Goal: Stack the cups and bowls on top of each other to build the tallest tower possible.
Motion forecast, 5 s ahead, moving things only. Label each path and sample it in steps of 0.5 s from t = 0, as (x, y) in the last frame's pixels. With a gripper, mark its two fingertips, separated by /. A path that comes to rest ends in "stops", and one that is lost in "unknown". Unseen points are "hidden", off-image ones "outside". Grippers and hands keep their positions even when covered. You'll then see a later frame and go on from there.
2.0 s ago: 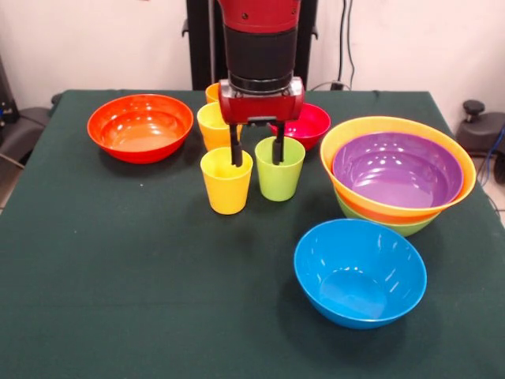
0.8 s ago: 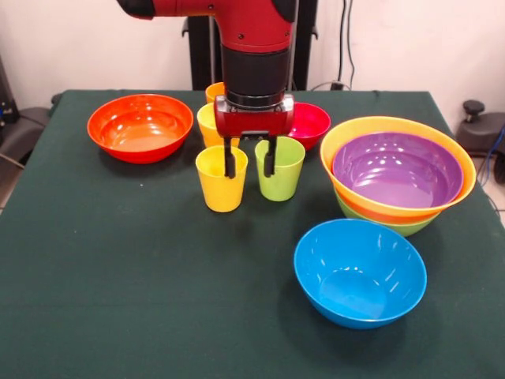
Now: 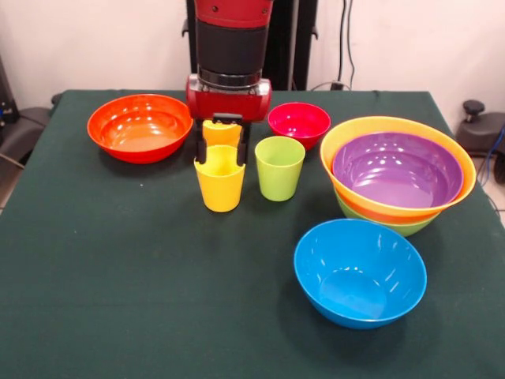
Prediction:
yellow cup: (220, 177) (220, 177) (220, 177) (219, 177) (217, 176) (206, 171) (203, 167) (205, 168) (212, 175) (213, 175) (211, 171)
gripper: (242, 166)/(212, 165) (219, 156)/(190, 153) (209, 151)/(181, 145) (206, 155)/(180, 147) (203, 167)/(178, 159) (205, 172)/(182, 165) (206, 175)/(182, 168) (199, 173)/(185, 169) (197, 176)/(197, 176) (197, 176)/(197, 176) (194, 171)/(194, 171)

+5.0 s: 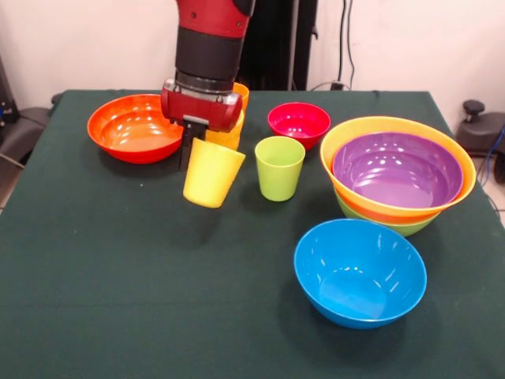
yellow cup: (211, 171) (237, 147) (260, 127) (279, 110) (309, 102) (357, 105) (421, 111) (427, 121) (391, 139) (370, 145) (370, 146)
gripper: (194, 171)/(194, 171) (215, 148)/(215, 148) (239, 127)/(239, 127) (255, 113)/(255, 113) (283, 104)/(283, 104) (341, 108)/(341, 108) (396, 114)/(396, 114) (405, 122)/(405, 122) (371, 138)/(371, 138) (362, 148)/(350, 145) (371, 151)/(344, 145)

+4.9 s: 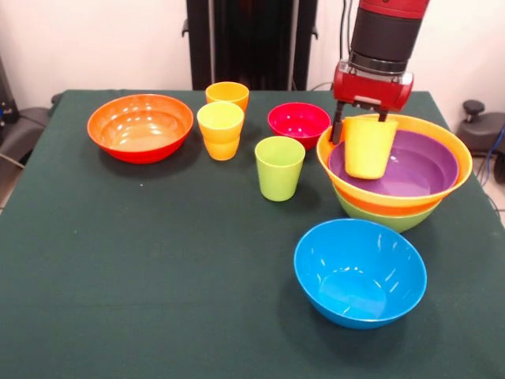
gripper: (369, 151)/(341, 145) (375, 151)/(348, 145) (378, 149)/(349, 143) (383, 143)/(354, 137) (388, 136)/(357, 130) (373, 129)/(341, 122) (316, 104)/(285, 95) (254, 92)/(224, 83) (247, 104)/(216, 95) (265, 111)/(235, 104) (274, 106)/(245, 99)

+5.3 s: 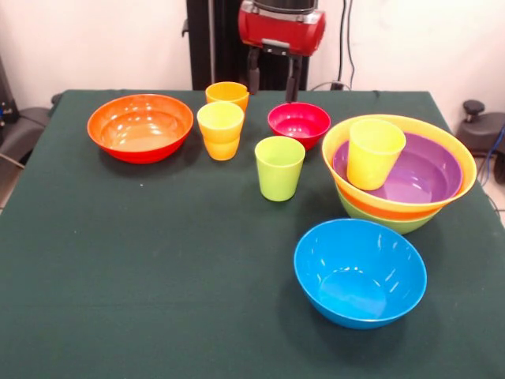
gripper: (291, 102)/(263, 96) (322, 110)/(293, 105) (323, 117)/(295, 112) (311, 113)/(285, 108) (297, 112)/(271, 106) (286, 119)/(262, 113) (283, 124)/(260, 119) (283, 127)/(261, 121) (286, 131)/(264, 126) (283, 133)/(262, 128) (282, 134)/(261, 129)

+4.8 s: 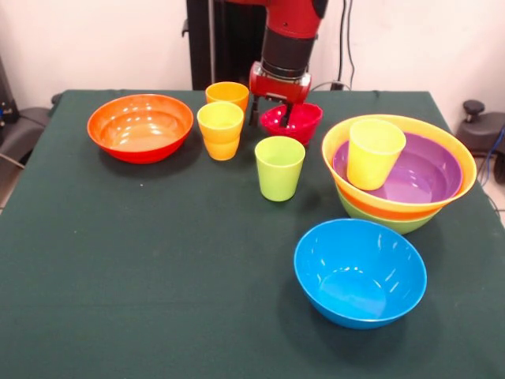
small pink bowl: (292, 125) (291, 120) (292, 120) (296, 124) (306, 132) (319, 136) (320, 135) (316, 133) (302, 113) (299, 76) (329, 42)
gripper: (282, 133)/(260, 128) (282, 135)/(261, 130) (282, 135)/(260, 130) (288, 137)/(266, 133) (298, 141)/(276, 137) (300, 142)/(295, 141) (300, 141)/(298, 140) (296, 134)/(296, 134) (274, 114)/(274, 114) (269, 77)/(269, 77) (294, 31)/(294, 31)

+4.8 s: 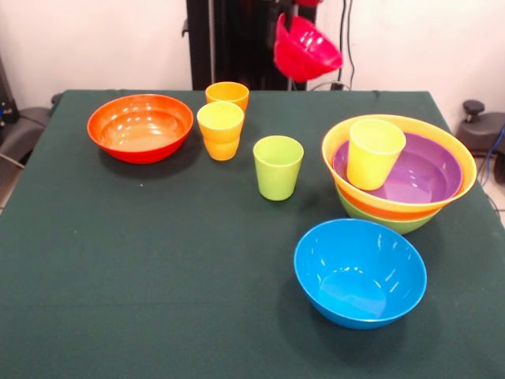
small pink bowl: (305, 50) (352, 34) (397, 26) (424, 50) (413, 83) (394, 94) (388, 96) (384, 103) (377, 115) (376, 119) (383, 115)
gripper: (279, 50)/(279, 50) (317, 20)/(317, 20) (364, 21)/(364, 21) (388, 52)/(388, 52) (377, 84)/(377, 84) (359, 95)/(359, 95) (350, 95)/(350, 95) (353, 100)/(353, 100) (342, 116)/(342, 116) (345, 119)/(345, 119) (349, 114)/(349, 114)

